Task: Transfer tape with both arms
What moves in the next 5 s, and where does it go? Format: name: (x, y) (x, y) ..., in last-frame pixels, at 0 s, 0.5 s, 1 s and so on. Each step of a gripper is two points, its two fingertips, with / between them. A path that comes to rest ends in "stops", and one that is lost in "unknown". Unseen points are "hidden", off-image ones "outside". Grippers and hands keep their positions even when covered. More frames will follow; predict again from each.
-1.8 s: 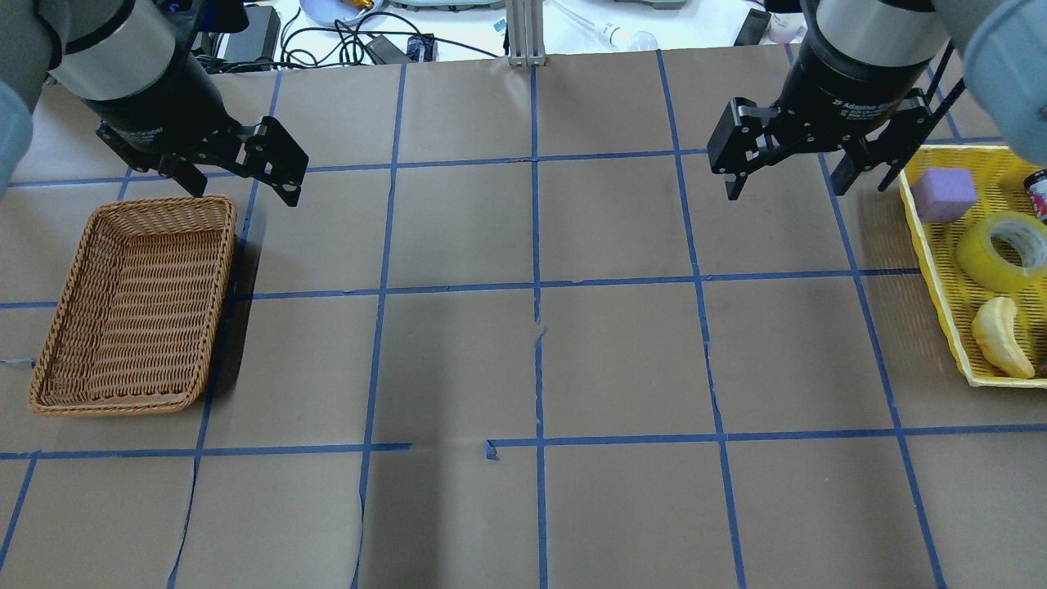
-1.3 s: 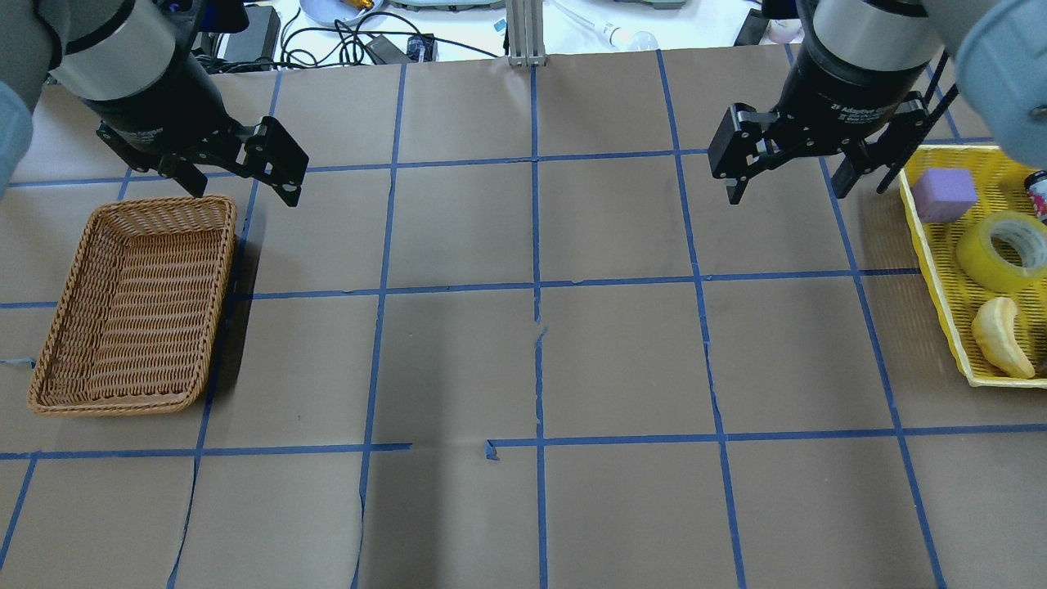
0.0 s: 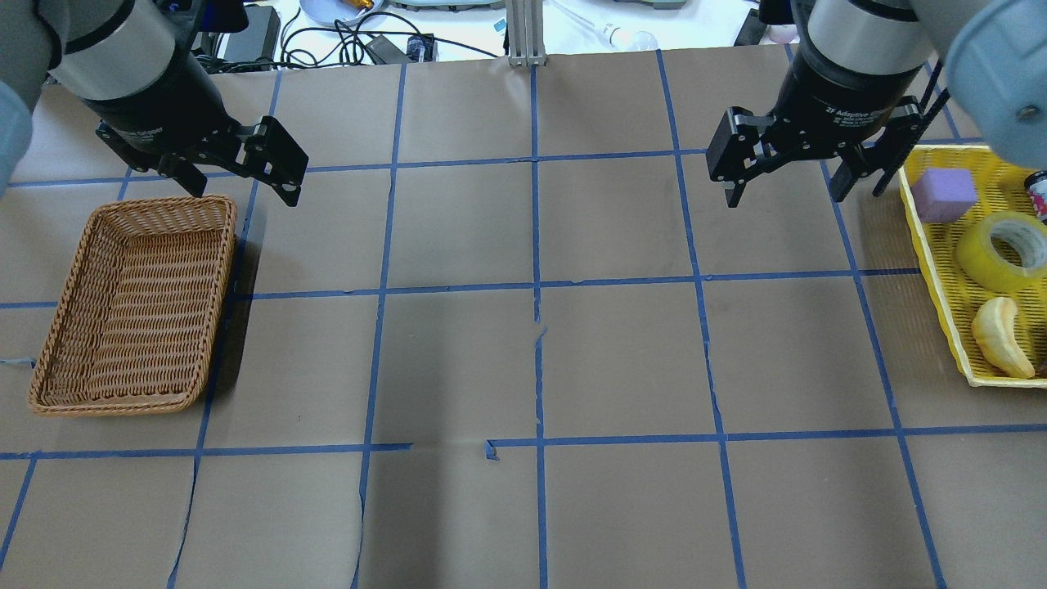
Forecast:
yellow tape roll: (1003, 250) (1003, 250) (1003, 250) (1003, 250) (1012, 245) (1022, 239) (1032, 234) (914, 207) (714, 194) (573, 198) (540, 212)
robot's right gripper: (733, 199)/(829, 195) (795, 192)/(884, 179) (935, 186)/(1004, 170) (970, 230)/(1028, 214) (979, 267)/(1034, 254) (978, 279)/(1018, 274) (1001, 243)/(1016, 241) (871, 201)/(888, 200) (645, 191)/(660, 192) (529, 184)/(542, 185) (498, 202)/(520, 205)

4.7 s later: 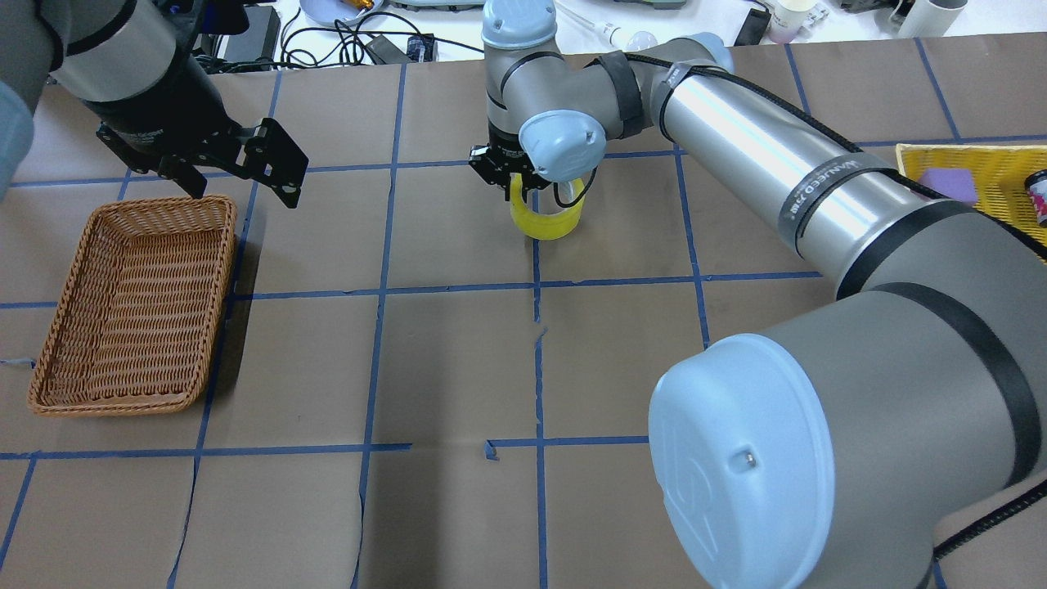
yellow tape roll: (546, 205) (536, 216) (535, 218) (535, 218) (535, 218) (535, 218) (512, 214) (446, 204) (273, 235) (149, 273) (146, 286)
robot's left gripper: (206, 192)/(292, 199) (206, 196)/(291, 203) (257, 224)/(333, 218) (388, 248)/(450, 222) (473, 248)/(519, 214) (497, 244)/(526, 220) (503, 229)/(514, 222) (412, 208)/(425, 205) (237, 223)/(250, 225) (111, 256)/(122, 260) (99, 252)/(132, 267)
robot's right gripper: (512, 194)/(525, 196) (491, 198)/(529, 203) (554, 164)/(618, 171) (708, 189)/(784, 181) (770, 215)/(853, 202) (740, 199)/(826, 200) (747, 205)/(836, 201) (735, 203)/(824, 199) stops

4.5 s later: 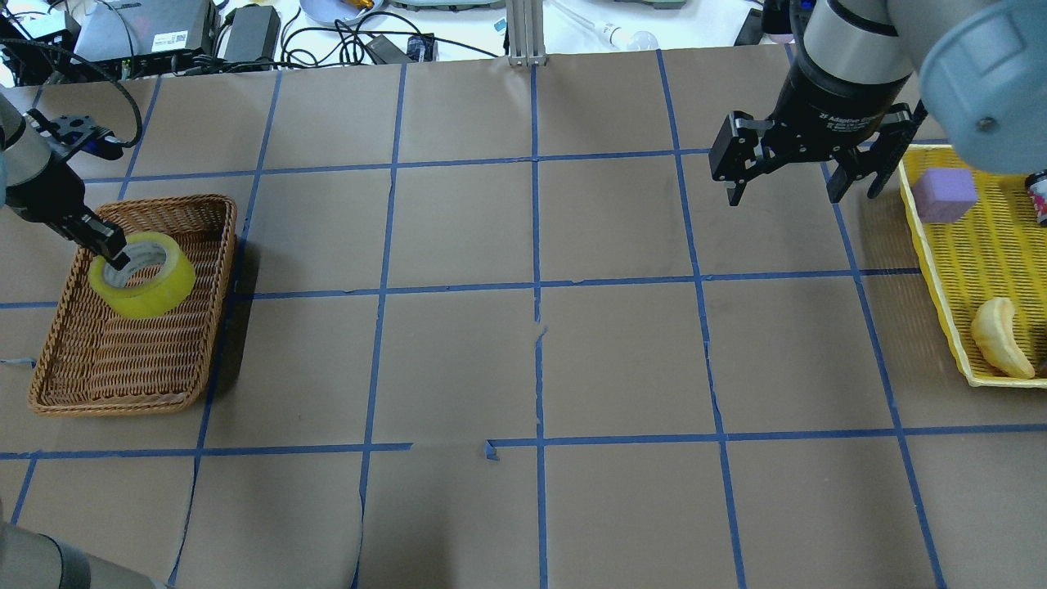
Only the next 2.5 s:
yellow tape roll: (142, 275) (146, 286) (150, 298) (154, 308) stops
robot's left gripper: (110, 257)/(121, 262) (99, 250)/(134, 266) (147, 182)/(203, 204) (226, 150)/(302, 161) (243, 174)/(327, 182) (259, 176)/(342, 181)

